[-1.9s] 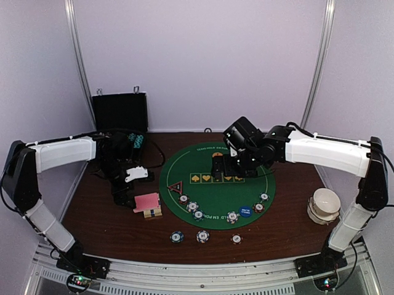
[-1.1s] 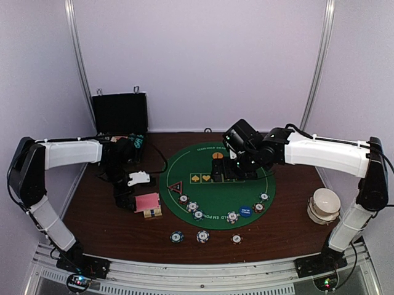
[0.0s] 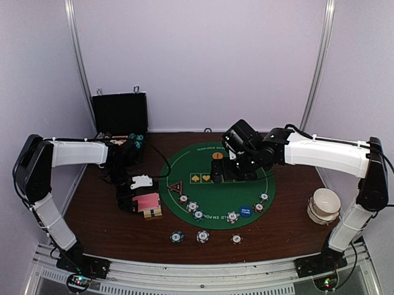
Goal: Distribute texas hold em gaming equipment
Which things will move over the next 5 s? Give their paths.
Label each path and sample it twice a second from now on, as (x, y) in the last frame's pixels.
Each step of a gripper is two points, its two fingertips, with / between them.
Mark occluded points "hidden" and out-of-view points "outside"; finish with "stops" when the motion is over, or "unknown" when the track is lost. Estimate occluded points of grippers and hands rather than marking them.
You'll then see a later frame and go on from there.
deck of red-backed cards: (147, 202) (147, 202) (147, 202) (147, 202) (147, 202) (148, 201) (148, 200) (147, 199) (149, 186) (153, 178) (156, 177)
red-backed playing card: (147, 202) (147, 202) (147, 202) (147, 202) (147, 201) (148, 200) (148, 200) (147, 198) (149, 186) (153, 177) (156, 177)
robot's left gripper: (135, 195)/(136, 213) (136, 195)/(137, 214) (138, 196)/(138, 215) (140, 196)/(140, 215) (140, 196)/(140, 214) (140, 197)/(141, 212) (141, 198)/(141, 212) (139, 198)/(139, 212) (140, 185)/(141, 199) (145, 178)/(146, 192) (147, 177)/(148, 191)
robot's right gripper: (210, 178)/(236, 176) (211, 178)/(236, 177) (211, 178)/(236, 177) (210, 179)/(235, 178) (211, 180)/(236, 178) (210, 181)/(234, 180) (208, 182)/(231, 181) (199, 181)/(223, 183) (184, 181)/(205, 188) (169, 177)/(185, 189) (162, 174)/(173, 187)

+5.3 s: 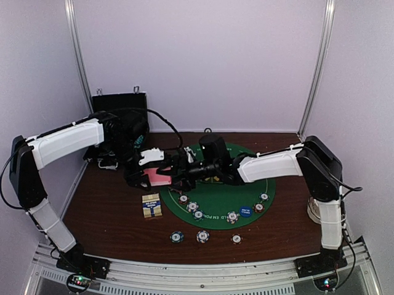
deck of red-backed cards: (157, 176) (156, 176) (155, 175) (154, 175) (155, 176) (154, 175) (153, 177) (152, 179) stops
red-backed playing card: (157, 176) (156, 176) (154, 174) (153, 174) (154, 174) (154, 174) (153, 177) (152, 179) stops
robot's left gripper: (149, 176)/(150, 190) (148, 175)/(149, 190) (149, 165)/(151, 187) (152, 165)/(153, 187) (153, 168)/(153, 189) (154, 171)/(154, 187) (154, 173)/(153, 188) (152, 175)/(151, 190) stops
robot's right gripper: (157, 173)/(165, 185) (150, 175)/(153, 180) (150, 173)/(150, 176) (151, 173)/(151, 176) (149, 174)/(150, 177) (149, 174)/(149, 177) (150, 173)/(154, 184) (150, 174)/(155, 184) (150, 175)/(157, 187) (150, 179)/(160, 191) (152, 179)/(161, 189)

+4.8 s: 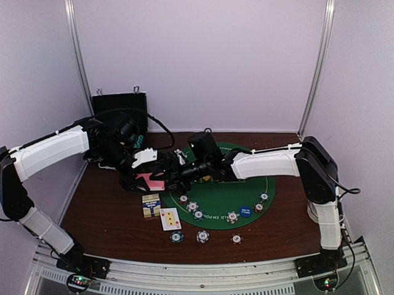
deck of red-backed cards: (150, 181) (150, 181) (150, 180) (149, 181) (149, 181) (149, 181) (147, 179) (145, 177) (143, 178) stops
red-backed playing card: (150, 180) (150, 180) (150, 179) (156, 178) (160, 178) (162, 179) (173, 170) (179, 163) (176, 167) (176, 171) (176, 171)
red-backed playing card: hidden hidden hidden (149, 179) (149, 179) (149, 179) (147, 177) (145, 176) (143, 177) stops
robot's left gripper: (150, 177)/(149, 192) (149, 176)/(149, 192) (149, 175)/(149, 191) (148, 175)/(148, 191) (148, 175)/(148, 191) (148, 175)/(147, 191) (146, 174)/(146, 190) (142, 172)/(142, 188) stops
robot's right gripper: (150, 179)/(160, 190) (155, 179)/(163, 189) (146, 169)/(153, 183) (151, 177)/(157, 186) (159, 176)/(165, 185) (164, 176)/(166, 180) (177, 174)/(177, 174) (181, 155)/(181, 155) (179, 169)/(181, 170) (184, 163)/(199, 169) (179, 194)/(197, 196)

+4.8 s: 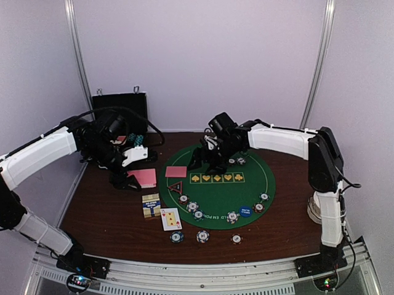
three of hearts card: (171, 219) (171, 219) (171, 219) (168, 222) (164, 225) (159, 227) (144, 231) stops
robot's right gripper: (188, 169)/(205, 174) (170, 213)/(188, 214) (163, 217)/(181, 218) (148, 227)/(165, 228) (157, 212)/(171, 213) (162, 223)/(176, 223) (145, 230)/(159, 229) (156, 212)/(172, 215) (157, 182)/(171, 190) (146, 175)/(156, 186) (143, 176)/(152, 187)

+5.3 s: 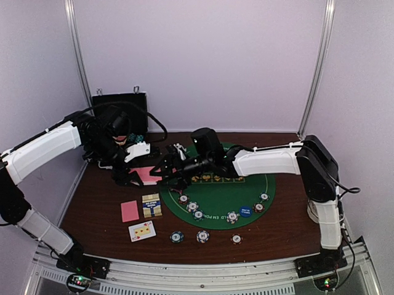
red-backed playing card: (148, 175) (150, 173) (156, 169) (162, 164) (184, 154) (213, 147) (220, 149) (221, 151) (221, 154) hidden hidden
robot's right gripper: (151, 174)/(161, 184) (156, 173)/(162, 181) (156, 174)/(158, 178) (162, 174)/(162, 174) (188, 159)/(188, 159) (224, 146)/(224, 146) (224, 148)/(224, 148) (225, 150)/(232, 156) (220, 136)/(235, 147) (201, 162)/(219, 173) (171, 169)/(188, 180)

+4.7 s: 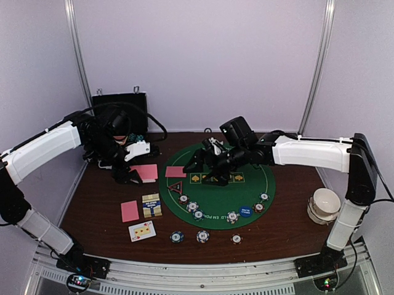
red-backed playing card: (144, 171) (144, 171) (144, 171) (144, 170) (146, 170) (149, 169) (151, 169) (153, 169) (168, 169) (200, 171) (233, 190)
robot's right gripper: (184, 171)/(202, 182) (163, 171)/(180, 182) (148, 166)/(162, 179) (139, 169)/(152, 181) (144, 170)/(154, 181) (151, 168)/(159, 178) (154, 168)/(159, 174) (159, 170)/(160, 171) (169, 169)/(169, 169) (208, 169)/(208, 169) (240, 188)/(240, 188)

